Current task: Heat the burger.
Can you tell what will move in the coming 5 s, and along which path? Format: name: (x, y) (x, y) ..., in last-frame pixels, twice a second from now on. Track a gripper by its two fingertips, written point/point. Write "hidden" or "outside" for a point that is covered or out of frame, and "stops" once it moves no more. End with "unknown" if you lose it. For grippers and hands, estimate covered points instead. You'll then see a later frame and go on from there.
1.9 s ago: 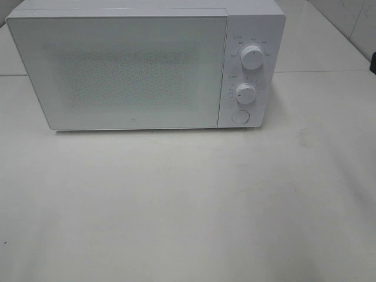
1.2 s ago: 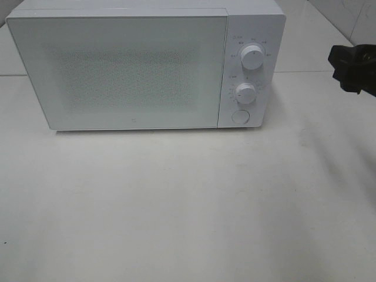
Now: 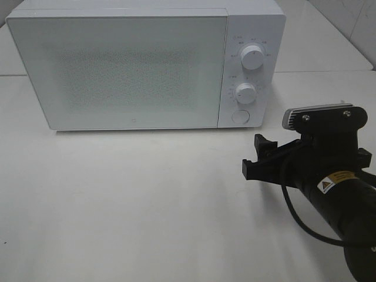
right gripper: (255, 140)/(260, 136) (254, 136)/(259, 131) (264, 132)/(272, 124) (274, 150)/(273, 142) (266, 145)/(265, 136) (250, 142)/(250, 134) (246, 129)/(245, 123) (243, 123)/(243, 118) (239, 118)/(239, 112) (237, 119)/(237, 113) (236, 119)/(236, 114)

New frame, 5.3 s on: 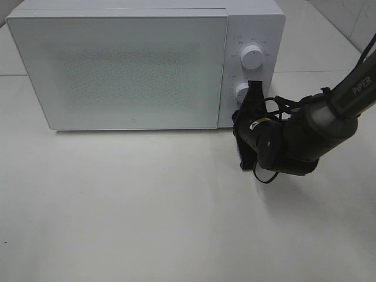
white microwave door: (125, 72) (101, 109) (72, 132) (69, 133) stops
right gripper: (236, 119)/(236, 113) (236, 117)/(236, 112) (236, 117)/(236, 112) (240, 119)/(240, 113) (247, 132)/(246, 127) (252, 155)/(250, 149) (256, 180)/(254, 173) (267, 194)/(263, 187) (274, 190)/(268, 181) (275, 175)/(272, 162) (271, 160)/(278, 147)

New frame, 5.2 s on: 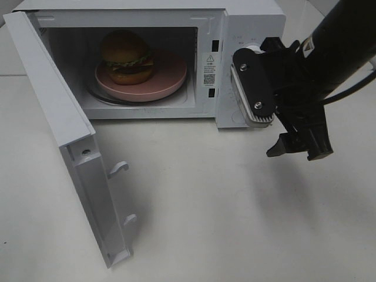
burger: (127, 57) (127, 57) (127, 57) (127, 57) (127, 57) (128, 57) (129, 57) (135, 56) (129, 64) (123, 72) (124, 75)
pink plate: (141, 76) (141, 76) (141, 76) (141, 76) (141, 76) (142, 76) (144, 76) (148, 75) (144, 82) (142, 90) (142, 95)
right gripper: (269, 155)/(280, 142) (228, 129)/(238, 113) (197, 120)/(206, 105) (169, 116)/(176, 96) (157, 114)/(163, 91) (156, 109)/(161, 88) (154, 104)/(158, 85) (155, 99)/(156, 92) (156, 106)/(157, 98) (159, 111)/(161, 104) (170, 115)/(172, 108)

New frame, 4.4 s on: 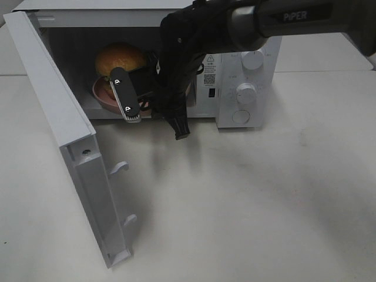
burger: (123, 72) (123, 75) (130, 76) (154, 83) (182, 92) (216, 101) (266, 99) (334, 85) hidden hidden hidden
pink plate: (142, 89) (142, 95) (149, 97) (173, 107) (200, 119) (238, 133) (291, 135) (353, 123) hidden hidden hidden
right gripper: (157, 111)/(160, 104) (168, 115)/(170, 107) (182, 118)/(184, 111) (207, 136)/(209, 128) (235, 160)/(234, 151) (273, 188)/(267, 176) (320, 194)/(315, 182) outside outside outside outside

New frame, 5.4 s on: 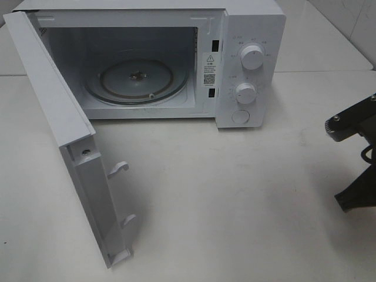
right gripper: (375, 203)/(375, 193) (375, 207)/(375, 198) (373, 201)/(375, 193) (363, 185)/(365, 178) (351, 175)/(346, 168) (338, 175)/(331, 166) (330, 176)/(323, 166) outside outside outside outside

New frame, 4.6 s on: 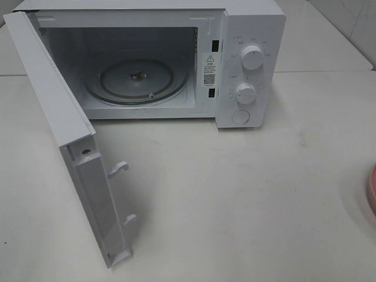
white microwave door: (68, 133) (68, 133) (68, 133) (68, 133) (68, 133) (68, 133) (68, 133) (68, 133) (68, 133) (74, 131) (81, 128)

